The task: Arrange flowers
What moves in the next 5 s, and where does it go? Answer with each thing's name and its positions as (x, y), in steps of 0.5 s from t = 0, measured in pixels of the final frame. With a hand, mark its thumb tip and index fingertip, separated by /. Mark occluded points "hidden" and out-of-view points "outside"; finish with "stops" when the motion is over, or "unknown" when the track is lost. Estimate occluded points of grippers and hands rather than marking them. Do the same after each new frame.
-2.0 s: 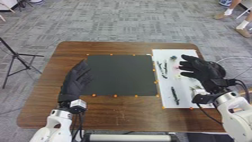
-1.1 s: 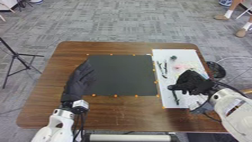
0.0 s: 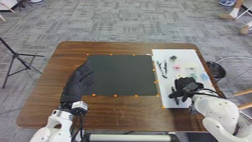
left robot hand: (96, 79)/(95, 71) (96, 79)/(94, 71) (94, 78)/(93, 70) (93, 77)/(92, 68) (90, 71)/(90, 63) (87, 65)/(87, 56) (88, 66)/(88, 58) (88, 68)/(88, 59) (88, 69)/(88, 60) (89, 68)/(89, 59) (94, 57)/(94, 49)
right robot hand: (169, 96)/(176, 85) (172, 99)/(175, 87) (169, 99)/(171, 88) (166, 99)/(167, 89) (151, 89)/(154, 79) (134, 77)/(138, 66) (145, 83)/(148, 71) (150, 89)/(153, 78) (153, 89)/(154, 79) (142, 82)/(143, 73) (120, 79)/(122, 70)

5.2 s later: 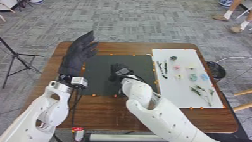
short dark green leafy stem: hidden (104, 75) (99, 81) (96, 85) stops
left robot hand: (97, 51)/(98, 42) (105, 42)/(106, 33) (105, 40)/(105, 31) (105, 40)/(105, 30) (105, 40)/(105, 30) (105, 40)/(105, 30) (106, 40)/(105, 30) (103, 49)/(102, 40) (97, 64)/(96, 55) (95, 67)/(94, 59) (91, 70)/(90, 61)
right robot hand: (109, 79)/(111, 71) (101, 80)/(105, 72) (96, 84)/(99, 77) (92, 87)/(95, 80) (92, 87)/(95, 79) (91, 88)/(95, 79) (91, 88)/(96, 78) (124, 82)/(130, 74) (177, 72)/(186, 66) (199, 82)/(208, 74) (203, 93)/(215, 85)

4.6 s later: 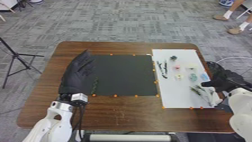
branched light green sprig: (202, 94) (202, 94) (199, 89) (195, 84) (160, 84) (131, 83) (123, 81) (119, 81) (116, 82) stops
left robot hand: (95, 67)/(94, 59) (90, 70)/(89, 61) (85, 74)/(85, 65) (81, 77)/(80, 69) (81, 82)/(81, 74) (82, 86)/(82, 78) (89, 84)/(88, 77) (94, 80)/(93, 73) (94, 78)/(94, 70) (94, 77)/(93, 69) (88, 77)/(87, 70)
right robot hand: (201, 84)/(211, 76) (204, 95)/(216, 87) (198, 91)/(206, 83) (192, 87)/(196, 80) (158, 86)/(161, 79) (130, 85)/(131, 78) (122, 83)/(124, 76) (118, 83)/(121, 76) (113, 83)/(117, 77) (111, 84)/(115, 77) (107, 85)/(115, 77)

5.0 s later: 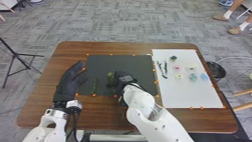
forked dark green stem: (163, 69) hidden hidden (163, 69) (165, 69) (164, 69) (161, 71) (150, 76) (140, 80) (134, 83) (134, 83)
left robot hand: (88, 77)/(87, 70) (83, 82)/(83, 74) (82, 83)/(82, 75) stops
right robot hand: (107, 85)/(115, 77) (131, 67)/(142, 58) (143, 69)/(154, 60) (156, 72)/(166, 63) (161, 70)/(171, 61) (161, 74)/(167, 63) (157, 75)/(158, 67) (148, 79)/(150, 71) (139, 82)/(142, 74) (139, 82)/(142, 74) (153, 75)/(156, 66)

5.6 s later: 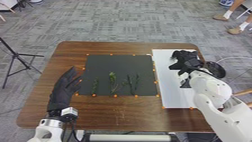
white flower: (179, 77) (179, 77) (180, 77) (180, 77) (182, 78) (183, 79) (185, 83) (177, 80) (134, 70) (106, 74) (92, 80)
left robot hand: (81, 84)/(81, 76) (81, 84)/(81, 76) (81, 84)/(81, 76) (81, 83)/(81, 74) (83, 77)/(83, 69) (85, 71)/(85, 63) (85, 71)/(86, 63) (87, 68)/(87, 60) (92, 51)/(93, 42) (100, 36)/(102, 27) (108, 27)/(110, 18)
right robot hand: (169, 67)/(172, 57) (172, 72)/(174, 62) (175, 76)/(176, 67) (177, 80)/(178, 71) (179, 81)/(179, 72) (181, 83)/(180, 72) (185, 84)/(182, 76) (176, 81)/(173, 73) (135, 70)/(131, 62) (107, 74)/(104, 66) (92, 79)/(90, 72)

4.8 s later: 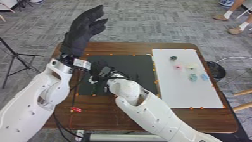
teal flower: (193, 77) (193, 77) (193, 77) (193, 77) (193, 77) (193, 77) (193, 77) (175, 75) (136, 67) (112, 66) (102, 68)
left robot hand: (105, 27)/(108, 19) (112, 26)/(115, 17) (109, 25)/(111, 17) (98, 42)/(98, 33) (90, 71)/(91, 63) (89, 70)/(89, 62) (89, 70)/(89, 62) (88, 67)/(89, 58) (92, 50)/(94, 42) (97, 38)/(98, 30) (99, 34)/(101, 26)
right robot hand: (93, 78)/(91, 71) (90, 79)/(88, 72) (89, 78)/(90, 70) (125, 75)/(130, 66) (193, 77)/(197, 66) (194, 80)/(198, 69) (187, 84)/(191, 74) (174, 79)/(173, 70) (135, 71)/(133, 62) (112, 69)/(109, 60) (102, 72)/(100, 63)

